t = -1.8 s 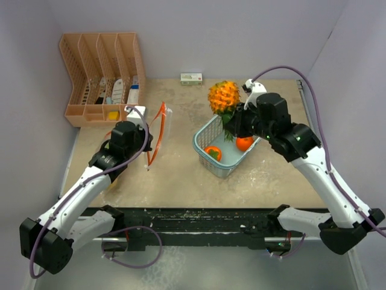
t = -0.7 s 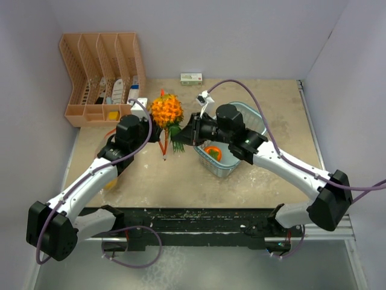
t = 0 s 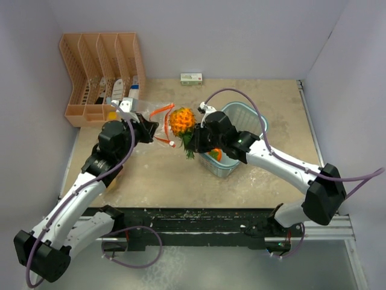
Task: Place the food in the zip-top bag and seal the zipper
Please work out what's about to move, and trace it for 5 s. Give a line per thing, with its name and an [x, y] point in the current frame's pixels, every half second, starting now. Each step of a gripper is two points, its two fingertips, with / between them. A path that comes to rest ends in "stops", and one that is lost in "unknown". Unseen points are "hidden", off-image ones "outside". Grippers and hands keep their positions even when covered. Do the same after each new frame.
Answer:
toy pineapple: [184, 128] [190, 124] [179, 125] [174, 128] [175, 130] [177, 130] [178, 132] [177, 131] [175, 125] [173, 123] [166, 129]
clear zip-top bag with orange zipper: [154, 125] [154, 127] [159, 127] [162, 127] [161, 123] [161, 124] [161, 126] [160, 126] [160, 125] [159, 125] [154, 125]
labelled zip-top bag with red and yellow fruit: [110, 164] [106, 161] [96, 159] [92, 159] stops
robot's left gripper: [158, 123]/[158, 123] [160, 125]/[160, 125] [160, 130]/[160, 130] [160, 125]/[160, 125] [160, 119]/[160, 119] [166, 123]/[166, 123] [167, 124]/[167, 124] [166, 123]/[166, 123] [165, 127]/[165, 127] [167, 129]/[167, 129] [157, 124]/[157, 124]
robot's right gripper: [188, 146]/[190, 146] [195, 142]/[198, 142] [187, 139]/[189, 139] [178, 148]/[179, 147] [180, 152]/[182, 151] [184, 152]/[186, 151] [185, 152]/[187, 151] [180, 148]/[182, 147] [180, 142]/[181, 141] [176, 142]/[178, 141] [171, 145]/[172, 144]

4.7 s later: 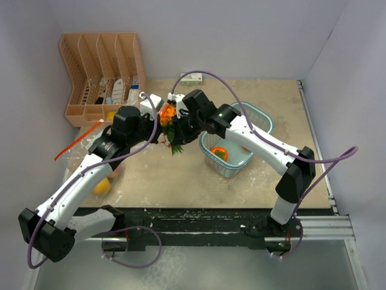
toy pineapple: [171, 124] [161, 133] [162, 133] [164, 136] [166, 140] [168, 145] [167, 154] stops
orange persimmon with green leaves: [219, 153] [219, 153] [219, 153] [219, 153] [219, 153] [219, 153] [219, 153] [221, 153] [222, 152] [223, 128] [185, 142]
clear zip-top bag with orange zipper: [158, 125] [151, 126] [154, 127] [159, 131] [164, 137] [169, 144] [169, 149] stops
robot's left gripper: [163, 127]/[163, 127] [146, 114]/[146, 114] [157, 121]/[157, 121] [166, 127]/[166, 127] [168, 129]/[168, 129] [162, 131]/[162, 131] [160, 135]/[160, 135] stops
robot's right gripper: [174, 144]/[175, 143] [172, 151]/[173, 150] [172, 151]/[172, 151] [175, 136]/[176, 135] [174, 129]/[192, 122] [193, 124]/[216, 118] [213, 146]/[234, 146] [210, 156]/[230, 156] [211, 155]/[226, 156] [217, 128]/[234, 128] [179, 149]/[193, 142]

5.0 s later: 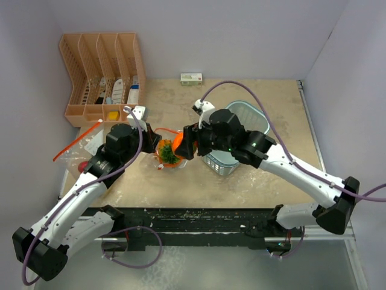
orange persimmon with green leaves: [182, 143] [172, 146] [173, 144] [174, 143] [175, 146] stops
robot's right gripper: [178, 150]/[192, 143] [166, 149]/[181, 144] [163, 146]/[182, 139] [217, 126]/[239, 128] [234, 134]/[254, 136] [239, 140]/[256, 141] [244, 139]/[244, 139] [233, 135]/[252, 135] [236, 140]/[252, 140] [239, 140]/[245, 140] [230, 132]/[249, 132]

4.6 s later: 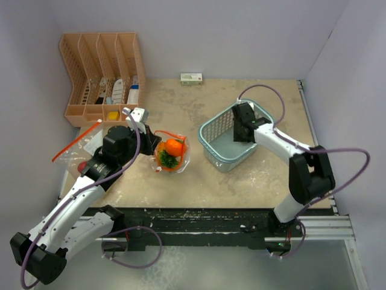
round orange fruit: hidden hidden [242, 134] hidden [227, 148] [227, 152] [228, 150] [229, 147] [228, 142] stops
robot's right gripper: [238, 138]/[243, 138] [230, 134]/[250, 134] [235, 136]/[250, 136] [234, 129]/[249, 129] [222, 121]/[231, 119] [228, 133]/[246, 133] [223, 144]/[241, 143] [221, 153]/[239, 151] [225, 155]/[234, 154] [223, 147]/[239, 145] [220, 145]/[239, 143]

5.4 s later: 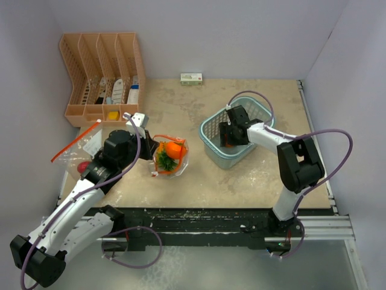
toy pineapple: [165, 158] [165, 158] [165, 158] [166, 157] [164, 156] [162, 156] [162, 158] [160, 157] [158, 155] [155, 151] [155, 151]
orange persimmon with green leaves: [175, 150] [175, 150] [175, 150] [176, 149] [174, 149] [172, 149] [173, 150] [171, 145] [168, 138] [162, 131] [160, 135]
round orange fruit: [230, 140] [230, 125] [221, 114] [186, 141] [167, 150] [162, 155] [161, 155] [158, 155] [153, 154] [149, 154] [149, 159]
clear zip-top bag with orange zipper: [169, 156] [169, 156] [170, 156] [170, 155] [168, 153] [165, 153] [165, 155] [162, 153] [158, 150] [155, 145] [155, 147]
robot's left gripper: [158, 143]/[158, 143] [158, 143]/[158, 143] [159, 143]/[159, 143] [159, 141]/[159, 141] [159, 140]/[159, 140] [158, 141]/[158, 141] [158, 141]/[158, 141] [158, 141]/[158, 141] [155, 141]/[155, 141] [147, 140]/[147, 140] [149, 148]/[149, 148]
robot's right gripper: [222, 145]/[236, 144] [225, 135]/[238, 134] [217, 123]/[230, 119] [183, 155]/[193, 145] [165, 163]/[174, 155] [155, 162]/[170, 151] [160, 156]/[177, 144] [172, 162]/[188, 156] [177, 157]/[177, 157] [162, 135]/[162, 135] [170, 142]/[183, 137]

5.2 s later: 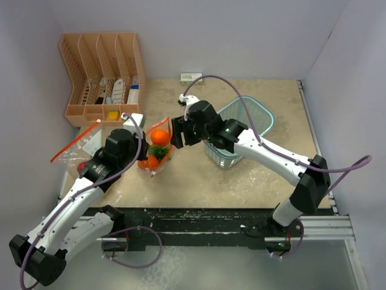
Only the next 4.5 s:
toy pineapple: [154, 152] [159, 153] [162, 154] [163, 154] [163, 154] [164, 155] [166, 157] [169, 157] stops
orange persimmon with green leaves: [160, 137] [167, 140] [171, 142] [174, 143] [174, 144] [175, 144] hidden [174, 145] hidden hidden
round orange fruit: [149, 161] [150, 161] [152, 162] [153, 162] [153, 162] [153, 162] [154, 161] [156, 158] stops
clear zip-top bag with orange zipper: [156, 147] [160, 150] [163, 151] [165, 151] [165, 151] [165, 151] [165, 150] [167, 146] stops
robot's left gripper: [149, 144]/[149, 144] [153, 138]/[153, 138] [156, 139]/[156, 139] [161, 137]/[161, 137] [162, 137]/[162, 137] [161, 137]/[161, 137] [143, 135]/[162, 144] [134, 148]/[146, 159] [153, 153]/[161, 164] [156, 153]/[161, 161]
robot's right gripper: [171, 142]/[185, 136] [170, 139]/[184, 133] [178, 147]/[189, 137] [168, 172]/[173, 157] [159, 174]/[162, 159] [159, 169]/[159, 169] [160, 167]/[160, 167] [162, 156]/[162, 156] stops

